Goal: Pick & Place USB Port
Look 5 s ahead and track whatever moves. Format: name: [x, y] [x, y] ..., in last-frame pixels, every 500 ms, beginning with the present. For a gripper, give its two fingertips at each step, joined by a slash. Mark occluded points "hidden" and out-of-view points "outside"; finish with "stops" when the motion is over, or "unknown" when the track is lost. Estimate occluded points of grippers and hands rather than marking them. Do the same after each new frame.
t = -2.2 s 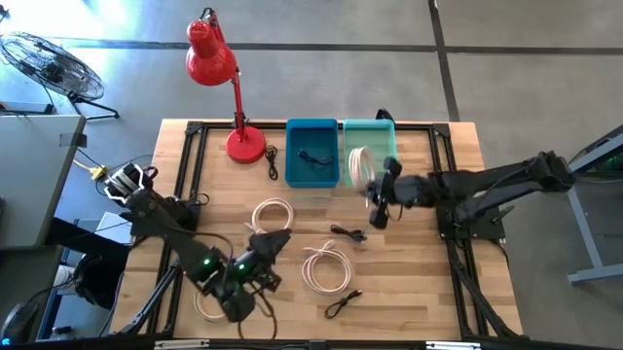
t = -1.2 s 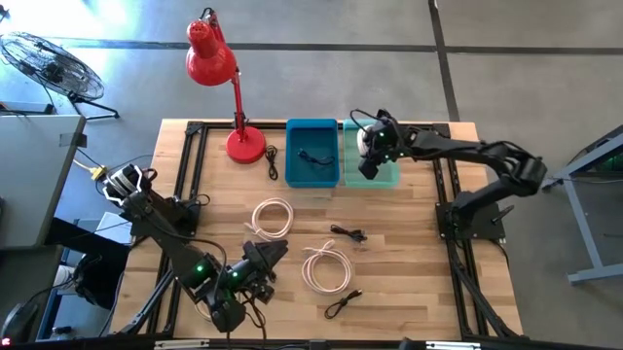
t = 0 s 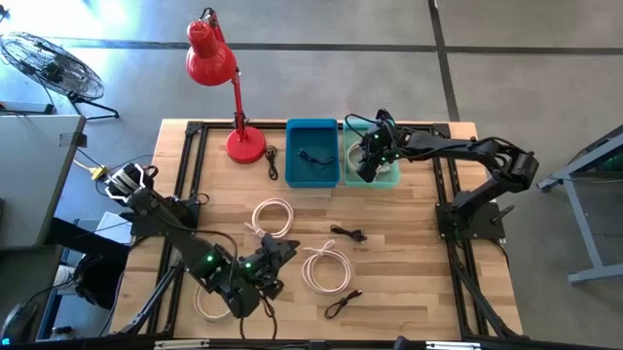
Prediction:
robot's left gripper: [299, 243]/[297, 251] [294, 241]/[291, 247] [287, 237]/[285, 242] [288, 238]/[286, 244] [289, 240]/[287, 246] [289, 242]/[287, 248] [289, 243]/[286, 250] [290, 243]/[288, 250] [299, 243]/[293, 252] [304, 252]/[295, 263] [274, 259]/[269, 265]
robot's right gripper: [358, 163]/[362, 157] [341, 172]/[344, 163] [329, 194]/[322, 184] [331, 242]/[319, 228] [336, 270]/[323, 253] [328, 262]/[321, 250] [328, 257]/[325, 252] [328, 256]/[327, 254] [328, 260]/[328, 259] [333, 264]/[332, 263] [344, 261]/[343, 260]

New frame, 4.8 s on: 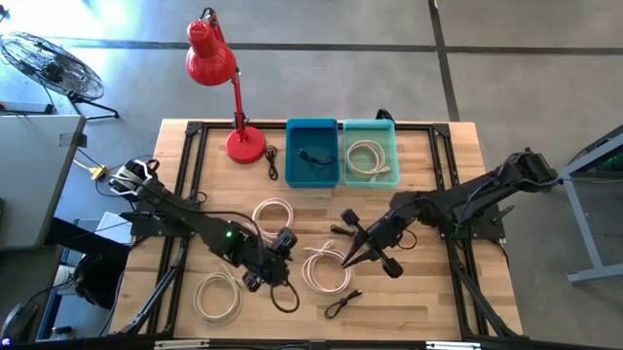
robot's left gripper: [292, 259]/[285, 267] [264, 253]/[261, 257] [233, 236]/[233, 237] [234, 225]/[234, 225] [244, 222]/[244, 223] [244, 225]/[244, 225] [252, 228]/[252, 228] [255, 221]/[255, 221] [256, 220]/[256, 220] [261, 224]/[254, 231] [266, 224]/[257, 229]
robot's right gripper: [343, 267]/[342, 266] [344, 262]/[344, 261] [344, 261]/[343, 261] [343, 251]/[342, 250] [344, 251]/[343, 250] [345, 251]/[345, 250] [346, 251]/[346, 250] [347, 252]/[347, 251] [347, 253]/[347, 253] stops

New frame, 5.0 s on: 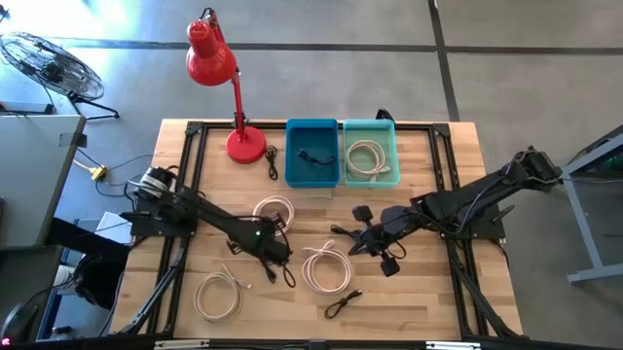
pinkish-white coiled cable: [274, 217] [277, 214] [279, 208] [283, 214] [294, 223] [305, 233] [314, 240] [317, 240] [323, 236] [342, 188] [361, 162]
robot's left gripper: [266, 224]/[257, 229] [271, 221]/[263, 226] [269, 220]/[267, 222] [274, 227]/[272, 229] [294, 241]/[292, 243] [304, 255]/[302, 258] [304, 257]/[302, 259] [303, 257]/[301, 261] [298, 258]/[296, 262] stops
robot's right gripper: [349, 256]/[349, 256] [349, 256]/[349, 256] [349, 256]/[349, 256] [345, 241]/[344, 231] [344, 243]/[341, 230] [331, 242]/[328, 229] [326, 238]/[325, 236] [328, 230]/[328, 229] [336, 228]/[336, 227] [356, 190]/[357, 190] [378, 158]/[378, 157]

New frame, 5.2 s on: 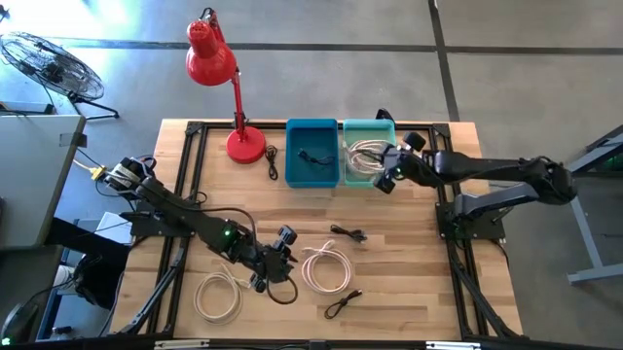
robot's right gripper: [382, 156]/[383, 155] [381, 159]/[381, 159] [374, 158]/[381, 149] [367, 166]/[374, 154] [359, 219]/[359, 207] [356, 234]/[356, 220] [351, 235]/[351, 220] [350, 238]/[351, 225] [354, 240]/[355, 229] [360, 231]/[360, 231] [360, 230]/[360, 230]

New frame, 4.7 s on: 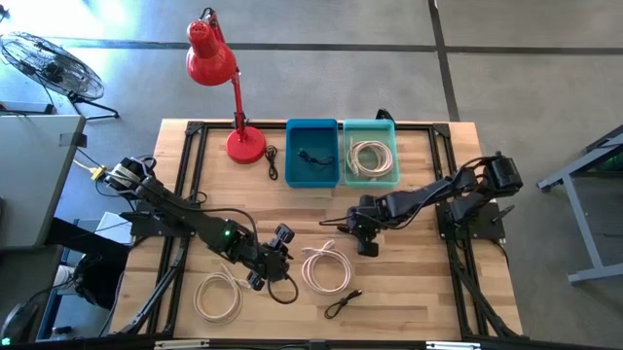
black bundled USB cable: [353, 233] [354, 235] [355, 237] [356, 238] [356, 241] [355, 242] [353, 237] [349, 239] [344, 249] [340, 252] [339, 254]
robot's left gripper: [293, 258]/[290, 263] [293, 258]/[290, 263] [293, 258]/[290, 263] [293, 258]/[290, 263] [293, 258]/[290, 263] [293, 258]/[290, 263] [293, 258]/[290, 263] [301, 245]/[298, 251] [305, 245]/[303, 250] [324, 252]/[323, 258] [331, 251]/[329, 257]
robot's right gripper: [360, 229]/[360, 229] [359, 234]/[359, 234] [361, 242]/[361, 242] [362, 244]/[362, 244] [364, 251]/[364, 246] [361, 247]/[361, 246] [358, 238]/[358, 238] [349, 238]/[349, 238] [347, 252]/[347, 252] [341, 253]/[341, 253] [341, 260]/[341, 260]

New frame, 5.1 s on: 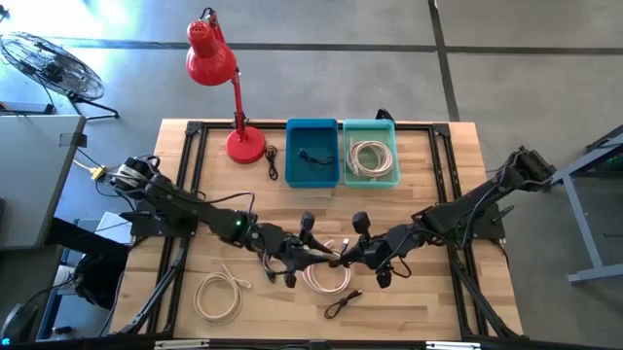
black bundled USB cable: [340, 255] [338, 253] [337, 251] [336, 246] [333, 232] [329, 206] [324, 179] [318, 169] [310, 169] [304, 171] [303, 172]
robot's left gripper: [333, 253]/[331, 259] [335, 256]/[332, 262] [335, 258]/[333, 264] [334, 255]/[334, 256] [324, 232]/[323, 232] [314, 178]/[314, 178] [309, 159]/[308, 163] [300, 155]/[299, 164] [276, 162]/[270, 169] [274, 167]/[267, 174] [269, 167]/[263, 174]
robot's right gripper: [341, 259]/[341, 259] [340, 256]/[340, 256] [339, 253]/[339, 253] [339, 250]/[338, 248] [338, 232]/[339, 217] [341, 216]/[345, 202] [342, 219]/[345, 207] [343, 222]/[344, 212] [343, 222]/[345, 212] [343, 226]/[344, 216] [343, 227]/[344, 218]

